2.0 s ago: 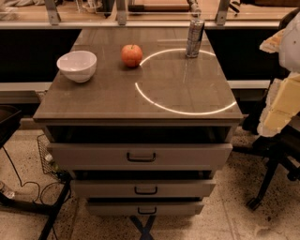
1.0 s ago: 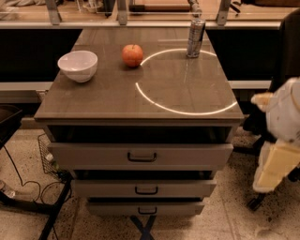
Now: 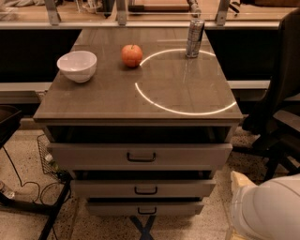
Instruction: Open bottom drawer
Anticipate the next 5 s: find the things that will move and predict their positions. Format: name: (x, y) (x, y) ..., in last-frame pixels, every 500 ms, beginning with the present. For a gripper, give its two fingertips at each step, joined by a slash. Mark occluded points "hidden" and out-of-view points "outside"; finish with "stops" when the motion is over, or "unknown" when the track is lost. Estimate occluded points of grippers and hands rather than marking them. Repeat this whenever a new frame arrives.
white robot gripper with yellow fingers: (232, 173)/(228, 238) (225, 172)/(219, 238) (209, 182)/(204, 238) (197, 192)/(194, 238) (194, 195)/(191, 238) (191, 197)/(187, 238) (186, 198)/(183, 238) (171, 204)/(171, 238) (155, 211)/(157, 238) (150, 214)/(151, 238) (149, 213)/(150, 238)

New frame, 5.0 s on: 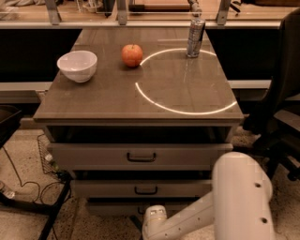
gray drawer with black handle: (145, 207) (145, 207) (145, 207) (145, 207) (145, 206) (145, 211) (145, 213) stops
white robot gripper with yellow fingers: (149, 213)/(150, 238) (148, 212)/(149, 238) (147, 210)/(149, 238) (147, 209)/(148, 235) (147, 208)/(148, 233) (147, 215)/(148, 227) (147, 219)/(148, 225) (148, 219)/(149, 225) (150, 219)/(151, 225) (154, 218)/(155, 224) (160, 213)/(161, 219)

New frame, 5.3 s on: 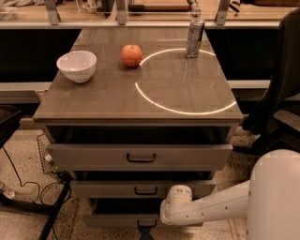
gray drawer with black handle: (144, 214) (144, 214) (144, 214) (144, 214) (144, 214) (144, 214) (144, 215) (144, 219) (144, 223) stops
white robot gripper with yellow fingers: (165, 210)/(166, 216) (168, 210)/(169, 216) (171, 211)/(172, 217) (172, 211)/(173, 217) (173, 211)/(174, 216) (174, 210)/(175, 216) (176, 214)/(177, 219) (179, 221)/(180, 227) (185, 232)/(186, 238) (186, 234)/(187, 238) (184, 233)/(185, 238)

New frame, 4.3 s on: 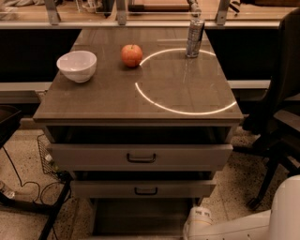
white robot gripper with yellow fingers: (187, 235)/(187, 238) (184, 233)/(185, 238) (180, 226)/(181, 232) (173, 217)/(175, 222) (175, 219)/(177, 224) (179, 226)/(181, 231) (180, 231)/(182, 236) (181, 237)/(183, 238) (181, 238)/(183, 238) stops

